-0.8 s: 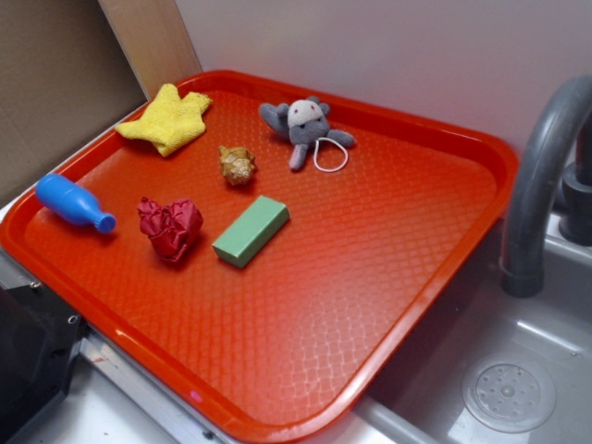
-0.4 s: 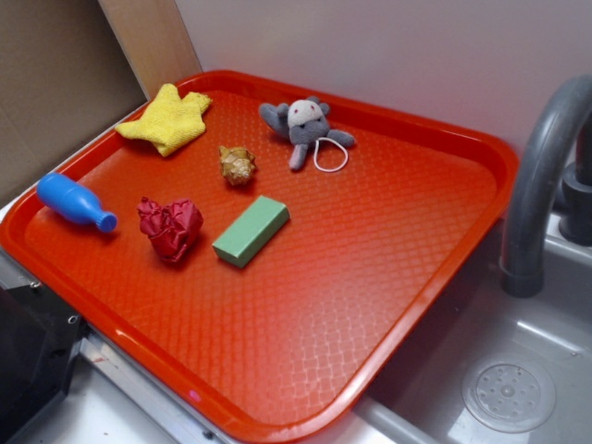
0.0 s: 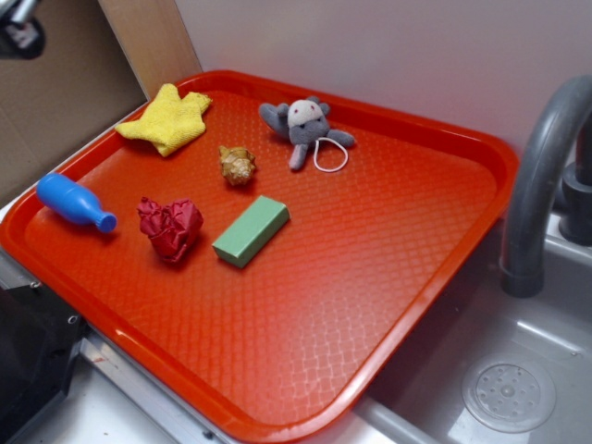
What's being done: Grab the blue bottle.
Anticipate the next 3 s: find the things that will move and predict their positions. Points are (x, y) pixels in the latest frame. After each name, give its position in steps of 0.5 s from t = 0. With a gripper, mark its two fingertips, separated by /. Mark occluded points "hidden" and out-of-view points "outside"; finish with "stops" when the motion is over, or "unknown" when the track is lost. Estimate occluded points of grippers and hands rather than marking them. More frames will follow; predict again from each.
blue plastic bottle: (73, 202) (72, 205) (71, 207) (70, 210) (81, 179) (96, 139) (105, 115)
robot's right gripper: outside/(24, 41) (14, 83)/(89, 70) (22, 165)/(90, 145) (30, 208)/(96, 186) (77, 219)/(132, 196) (80, 160)/(134, 156) (156, 62)/(203, 78)

